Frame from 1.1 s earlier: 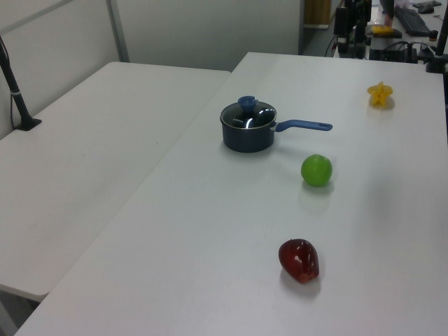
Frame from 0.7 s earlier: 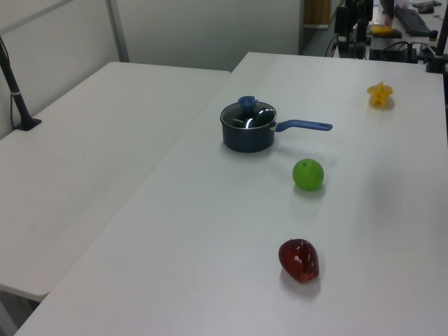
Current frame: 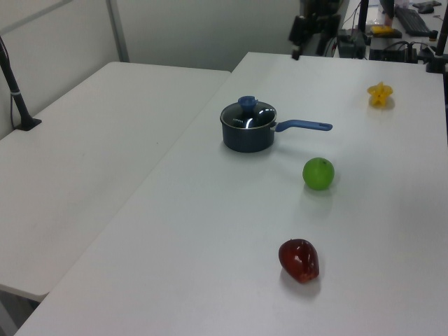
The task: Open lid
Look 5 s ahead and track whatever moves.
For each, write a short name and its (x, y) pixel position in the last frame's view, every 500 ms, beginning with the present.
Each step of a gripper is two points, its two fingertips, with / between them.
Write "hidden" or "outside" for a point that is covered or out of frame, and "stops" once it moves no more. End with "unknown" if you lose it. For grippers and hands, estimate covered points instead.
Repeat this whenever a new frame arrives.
glass lid with blue knob: (248, 113) (248, 113) (248, 113) (248, 113) (248, 113) (248, 113) (248, 108) (253, 91) (286, 81) (297, 90) (298, 101)
gripper: (317, 55)/(295, 59) (275, 76)/(249, 79) (258, 90)/(233, 93) (256, 97)/(231, 101) (258, 98)/(234, 102) (255, 99)/(236, 103) (253, 99)/(237, 103) (258, 75)/(242, 77) (293, 69)/(278, 71) (305, 79)/(290, 81) (304, 90)/(289, 92)

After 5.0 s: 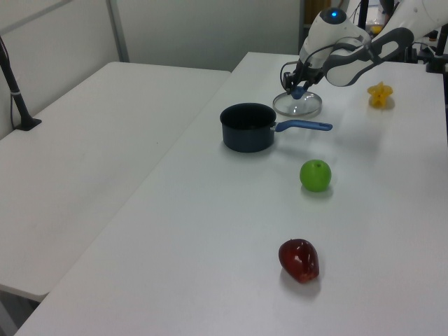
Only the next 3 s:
gripper: (304, 90)/(289, 93) (304, 91)/(289, 93) (308, 80)/(288, 82) (309, 54)/(285, 55) (306, 48)/(280, 50) (336, 49)/(313, 56) (361, 44)/(347, 52)

